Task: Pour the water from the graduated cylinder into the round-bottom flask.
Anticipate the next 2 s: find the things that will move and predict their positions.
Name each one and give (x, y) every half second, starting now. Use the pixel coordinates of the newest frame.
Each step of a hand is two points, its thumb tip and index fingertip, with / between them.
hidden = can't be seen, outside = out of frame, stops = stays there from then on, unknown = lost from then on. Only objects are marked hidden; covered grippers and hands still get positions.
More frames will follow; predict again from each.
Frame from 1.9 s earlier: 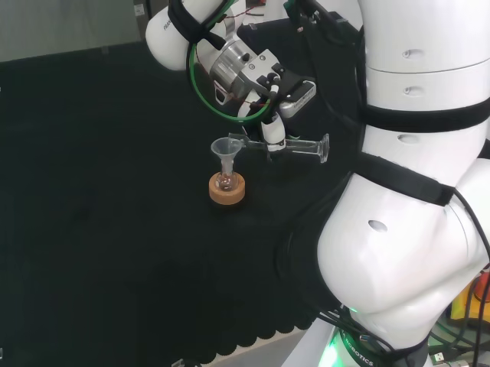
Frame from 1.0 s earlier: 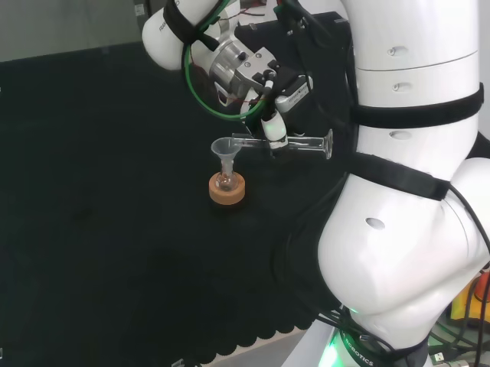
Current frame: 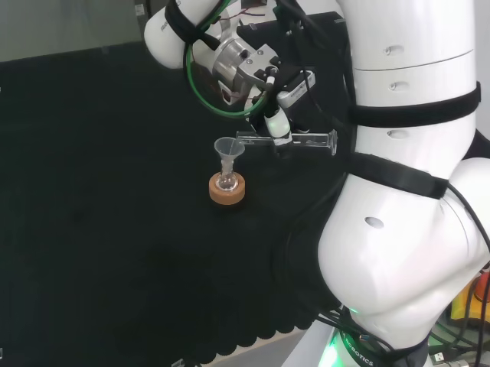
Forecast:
clear glass graduated cylinder: (286, 140) (284, 140) (287, 139) (276, 140) (271, 135)
white and black robot hand: (283, 154)/(266, 139) (282, 155)/(264, 140) (285, 154)/(267, 139) (274, 155)/(257, 140) (267, 150)/(251, 135)

